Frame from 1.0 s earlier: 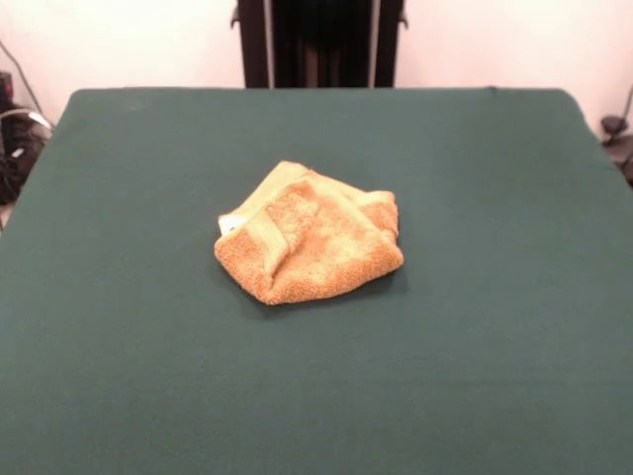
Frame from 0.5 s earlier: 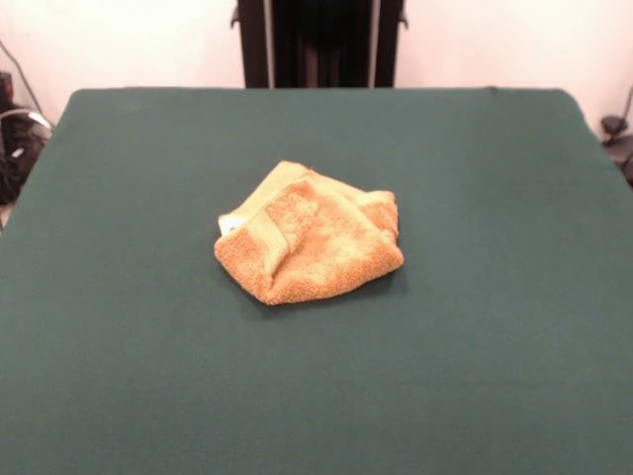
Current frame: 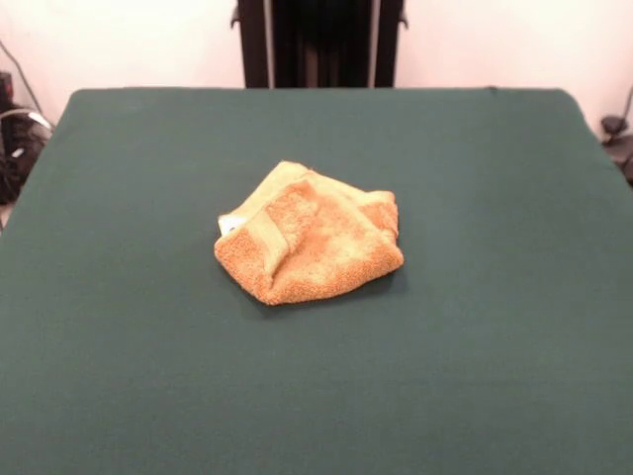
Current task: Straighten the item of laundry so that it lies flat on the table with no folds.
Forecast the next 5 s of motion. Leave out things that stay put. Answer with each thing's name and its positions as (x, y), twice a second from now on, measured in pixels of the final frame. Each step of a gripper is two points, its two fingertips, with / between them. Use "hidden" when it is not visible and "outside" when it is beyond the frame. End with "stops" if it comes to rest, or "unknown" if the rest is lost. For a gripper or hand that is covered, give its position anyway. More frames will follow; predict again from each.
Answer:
gripper: outside outside outside/(505, 0) outside outside outside outside outside outside outside (509, 65)/(464, 64)

